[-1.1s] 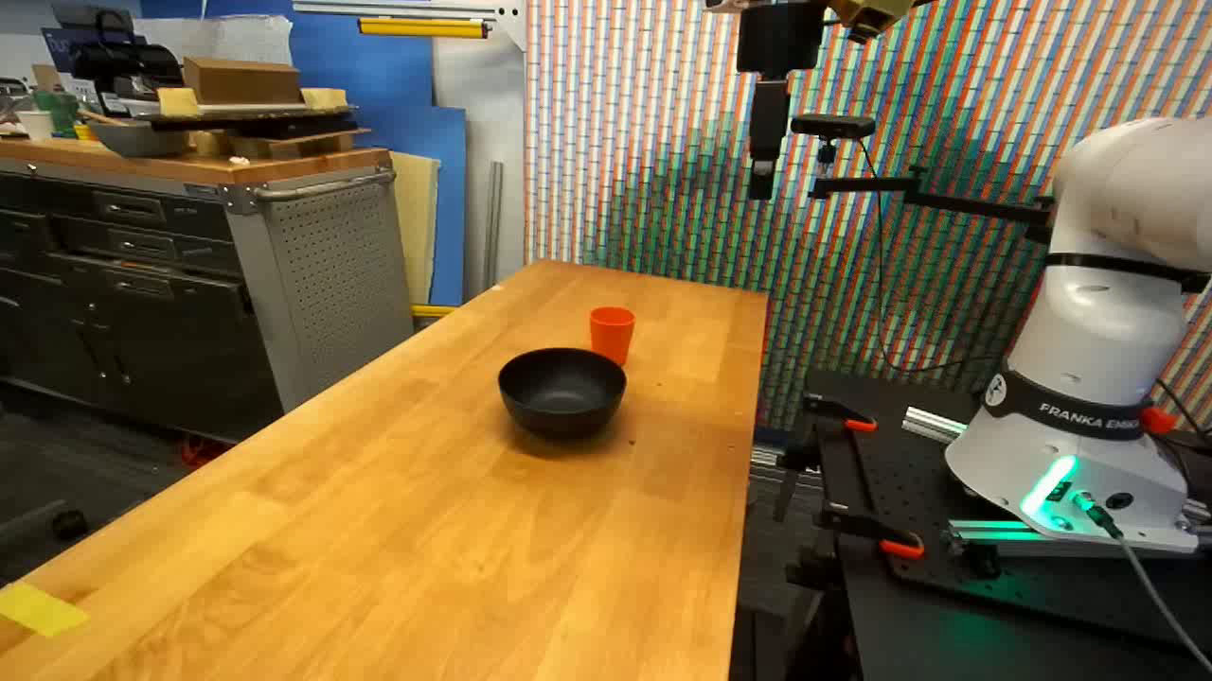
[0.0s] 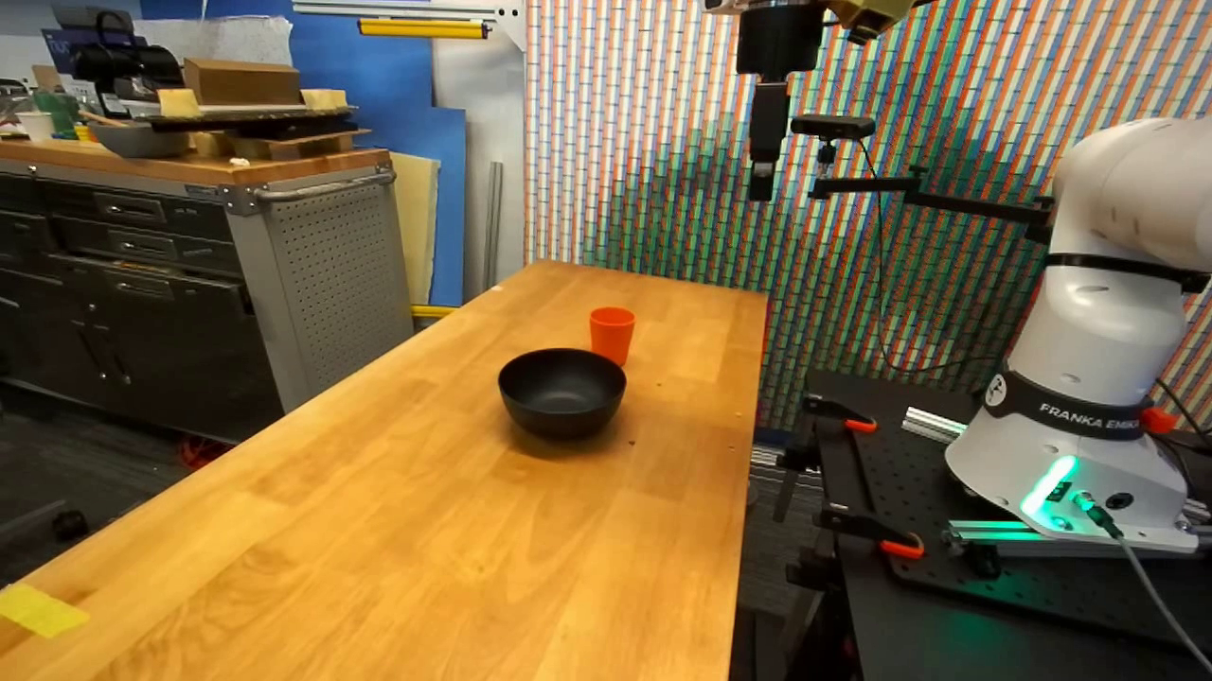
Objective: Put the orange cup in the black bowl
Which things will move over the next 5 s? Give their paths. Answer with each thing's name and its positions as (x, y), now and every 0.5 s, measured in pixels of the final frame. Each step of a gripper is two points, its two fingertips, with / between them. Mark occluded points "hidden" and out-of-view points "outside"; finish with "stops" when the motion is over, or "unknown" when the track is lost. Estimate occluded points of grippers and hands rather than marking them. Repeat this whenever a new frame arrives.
gripper: (762, 185)/(759, 200) (709, 189)/(698, 211) (653, 211)/(628, 221) (604, 257)/(576, 270) (596, 276)/(568, 292) (609, 288)/(579, 306) (614, 297)/(585, 317) (609, 324)/(590, 338) (593, 331)/(591, 333) stops

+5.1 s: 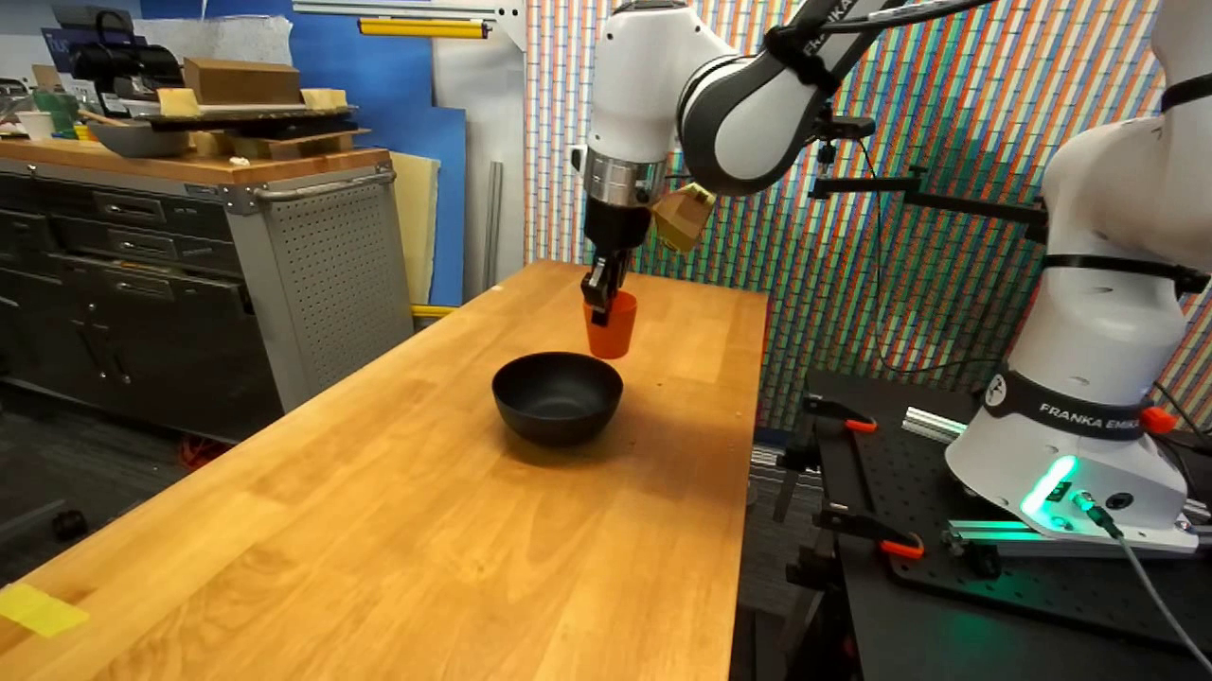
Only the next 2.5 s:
orange cup: (610, 325) (597, 329) (573, 362) (562, 378) stops
gripper: (600, 320)/(598, 322) (589, 325)/(588, 327) (566, 360)/(565, 363) (550, 380)/(548, 383) (553, 381)/(541, 408) (543, 332)/(526, 373)

